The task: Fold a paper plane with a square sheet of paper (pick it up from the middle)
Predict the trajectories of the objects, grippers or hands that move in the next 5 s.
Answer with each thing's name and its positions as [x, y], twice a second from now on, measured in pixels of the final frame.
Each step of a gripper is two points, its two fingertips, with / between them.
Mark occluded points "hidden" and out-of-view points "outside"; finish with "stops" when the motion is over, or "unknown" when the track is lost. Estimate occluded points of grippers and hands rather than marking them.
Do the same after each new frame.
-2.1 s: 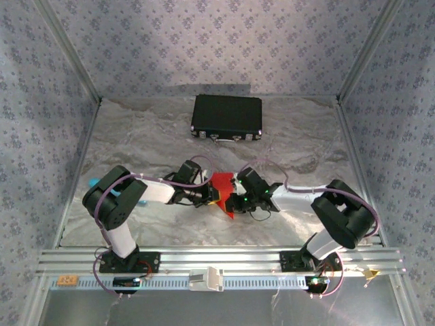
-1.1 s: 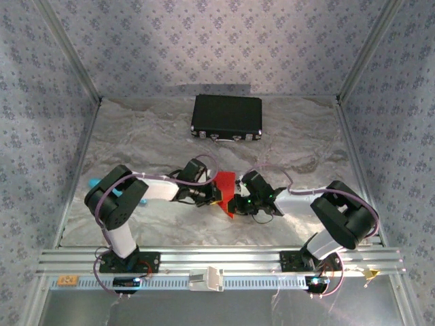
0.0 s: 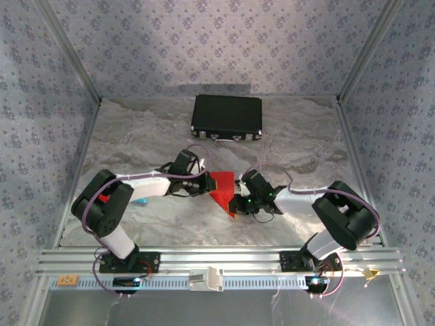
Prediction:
robot's left gripper: [216, 188]/[216, 188] [217, 195]/[217, 195] [217, 195]/[217, 195] [218, 195]/[218, 195] [218, 195]/[218, 195] [218, 195]/[218, 195] [219, 195]/[219, 195] [213, 192]/[217, 191] [201, 189]/[209, 186] [188, 186]/[201, 182] [185, 187]/[199, 182]
robot's right gripper: [230, 209]/[230, 209] [229, 206]/[229, 206] [221, 204]/[221, 204] [225, 207]/[226, 207] [220, 206]/[221, 206] [231, 217]/[232, 217] [241, 212]/[244, 212] [243, 192]/[256, 193] [243, 189]/[254, 190] [238, 192]/[248, 193] [232, 194]/[238, 195]

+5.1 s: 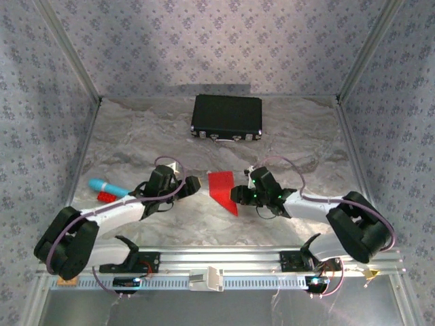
robot's left gripper: [185, 188]/[198, 183] [195, 189]/[206, 184] [202, 189]/[212, 183] [209, 188]/[217, 182] [217, 182]/[218, 181] [214, 180]/[214, 180] [215, 180]/[217, 179] stops
robot's right gripper: [231, 194]/[237, 195] [232, 192]/[234, 192] [234, 192]/[234, 192] [235, 192]/[236, 192] [234, 190]/[239, 191] [240, 187]/[251, 186] [231, 207]/[241, 198] [224, 206]/[231, 197] [227, 205]/[233, 198] [229, 202]/[231, 199] [230, 201]/[231, 199]

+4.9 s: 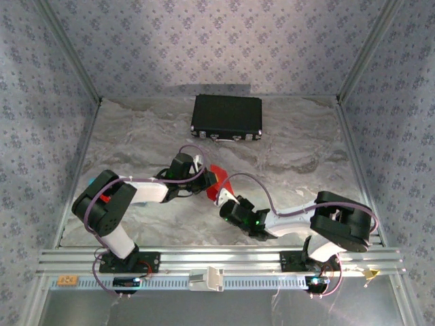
robot's left gripper: [217, 181]/[218, 180] [217, 181]/[218, 180] [217, 181]/[218, 181] [217, 181]/[218, 181] [217, 181]/[217, 181] [217, 181]/[218, 181] [217, 180]/[218, 180] [217, 180]/[218, 180] [217, 181]/[218, 181] [208, 182]/[217, 176] [206, 182]/[215, 176]

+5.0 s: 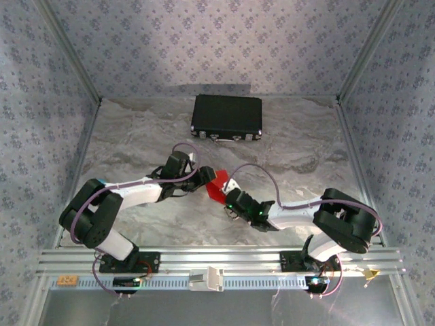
robot's left gripper: [206, 182]/[215, 176] [206, 181]/[214, 176] [209, 180]/[213, 178] [214, 182]/[216, 181] [221, 179]/[222, 178] stops

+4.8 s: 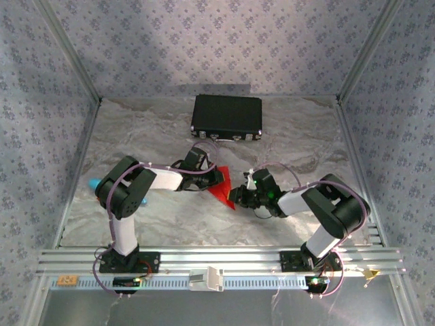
robot's right gripper: [228, 197]/[229, 198] [230, 200]/[231, 200] [231, 201]/[232, 202] [233, 204]/[233, 204] [235, 207]/[235, 207] [237, 208]/[237, 208] [241, 209]/[242, 209] [224, 197]/[224, 197] [225, 198]/[225, 198] [227, 202]/[227, 202] [232, 207]/[232, 207]

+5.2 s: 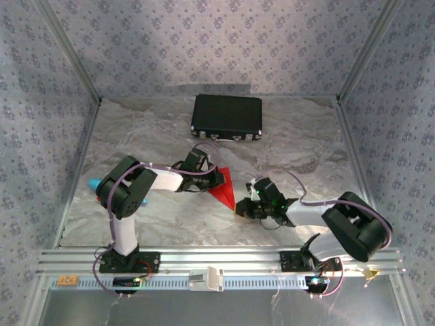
robot's left gripper: [224, 182]/[224, 182] [224, 182]/[224, 182] [224, 182]/[224, 182] [224, 182]/[224, 182] [223, 181]/[224, 180] [227, 186]/[227, 186] [226, 187]/[226, 187] [220, 175]/[220, 175] [211, 165]/[211, 165] [220, 164]/[221, 164] [224, 179]/[224, 179]
robot's right gripper: [235, 210]/[235, 210] [232, 196]/[232, 196] [223, 190]/[223, 190] [227, 198]/[227, 198] [227, 198]/[227, 198] [227, 198]/[227, 198] [228, 197]/[228, 197] [228, 198]/[228, 198] stops

